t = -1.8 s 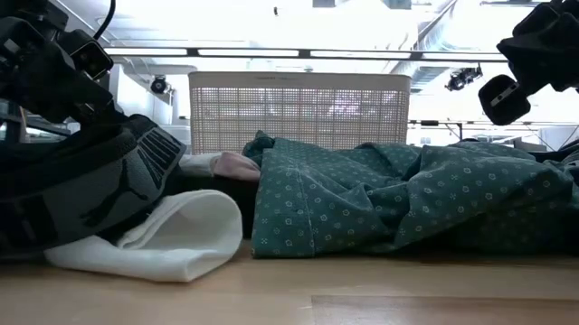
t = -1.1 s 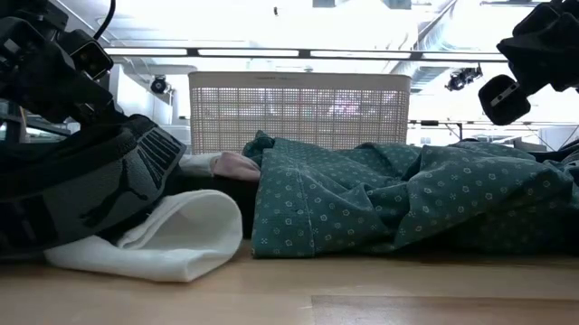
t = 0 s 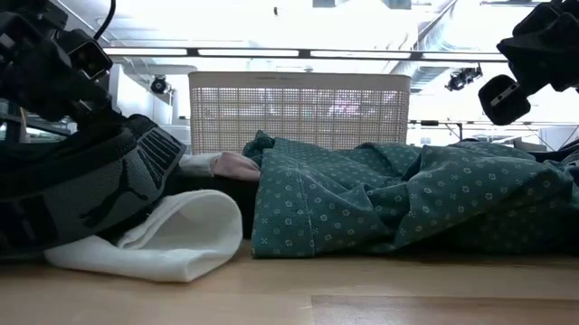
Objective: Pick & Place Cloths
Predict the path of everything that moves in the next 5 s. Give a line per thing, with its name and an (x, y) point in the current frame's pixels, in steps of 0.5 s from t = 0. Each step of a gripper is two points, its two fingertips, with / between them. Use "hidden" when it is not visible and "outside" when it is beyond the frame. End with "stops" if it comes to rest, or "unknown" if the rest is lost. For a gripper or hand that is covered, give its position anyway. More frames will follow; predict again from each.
black Puma boxer briefs: (77, 191) (77, 191) (77, 191) (77, 191) (77, 191) (77, 191) (77, 183) (80, 141) (90, 96) (130, 56) (146, 35)
robot's left gripper: (135, 126)/(102, 95) (147, 74)/(115, 38) (130, 69)/(103, 31) (87, 74)/(34, 20) (92, 120)/(39, 102) (104, 150)/(65, 150) (81, 146)/(77, 146) (107, 26)/(106, 25) outside outside outside

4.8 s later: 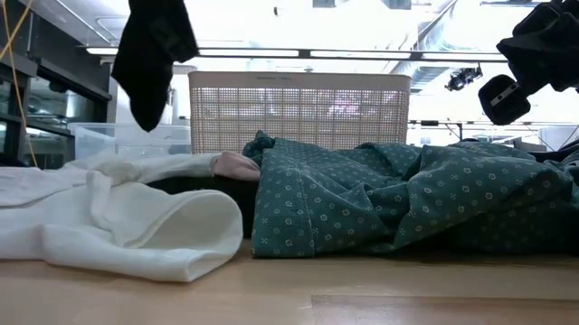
black Puma boxer briefs: (155, 32) (133, 40) (138, 40) (160, 35) (264, 14) (196, 55) (166, 87) (150, 115) (147, 135) (147, 146) (146, 151)
robot's left gripper: outside outside outside outside outside outside (163, 13)/(163, 13) (164, 70)/(164, 70) (158, 110)/(158, 110) (162, 130)/(163, 130) (162, 135)/(163, 134)

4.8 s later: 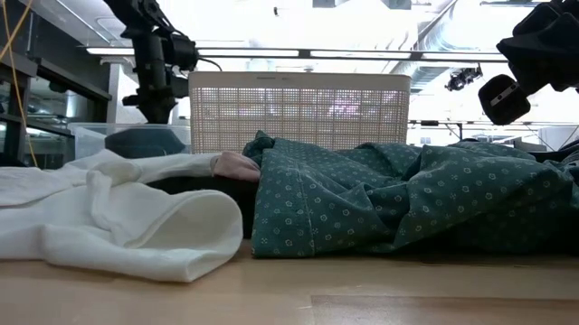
robot's left gripper: (163, 135)/(163, 135) (158, 135)/(163, 134) (158, 121)/(170, 118) (173, 75)/(185, 65) (211, 33)/(217, 16) (213, 30)/(219, 14) (212, 31)/(218, 15) (212, 29)/(217, 12) (207, 31)/(210, 13) stops
robot's right gripper: (502, 49)/(502, 49) (502, 49)/(502, 49) (502, 49)/(502, 49) (501, 50)/(501, 50) (493, 50)/(493, 50) (513, 73)/(513, 73) (500, 133)/(500, 133) (486, 124)/(486, 124) (507, 136)/(507, 136) (502, 136)/(503, 145) (475, 144)/(466, 150)

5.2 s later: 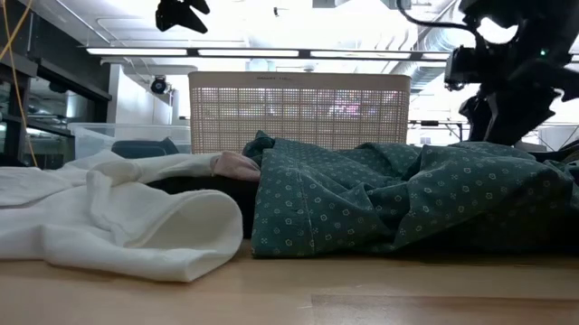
dark gray boxer briefs: (538, 173) (527, 168) (493, 127) (429, 88) (369, 65) (331, 45) (310, 38) (309, 39) (321, 43) (325, 45) (329, 45)
robot's left gripper: (204, 33)/(206, 15) (203, 33)/(205, 15) (203, 29)/(204, 10) (216, 5)/outside outside outside outside outside outside outside outside
robot's right gripper: (478, 164)/(466, 165) (456, 155)/(456, 155) (424, 55)/(424, 55) outside outside outside outside outside outside outside outside

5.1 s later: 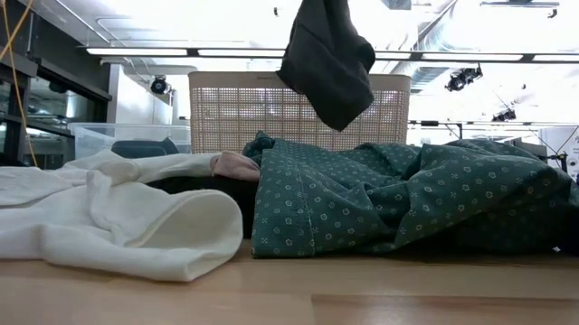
dark gray boxer briefs: (329, 45) (265, 28) (209, 18) (184, 41) (159, 89) (147, 119) (146, 133) (142, 142) (138, 147) stops
robot's left gripper: outside outside outside outside (177, 22)/(177, 22) (166, 81)/(166, 81) (162, 107)/(162, 107) (153, 133)/(153, 133) (139, 151)/(139, 151) (145, 133)/(152, 130) (162, 80)/(170, 74)

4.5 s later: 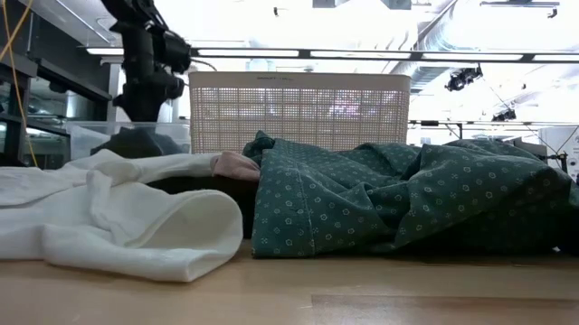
black sock: hidden hidden hidden hidden hidden hidden hidden (479, 128) (422, 85) (364, 41) (318, 5)
robot's left gripper: (145, 133)/(152, 130) (162, 80)/(170, 74) (171, 33)/(177, 22) (172, 32)/(178, 21) (172, 33)/(178, 22) (172, 33)/(178, 22) (172, 33)/(177, 22) (172, 33)/(177, 22) (179, 20)/(182, 3) outside outside
robot's right gripper: outside outside (418, 15)/(444, 40) (468, 89)/(508, 93) (451, 177)/(495, 178) (450, 210)/(481, 212) (476, 203)/(478, 204) (469, 106)/(471, 108) (437, 4)/(438, 7) outside outside

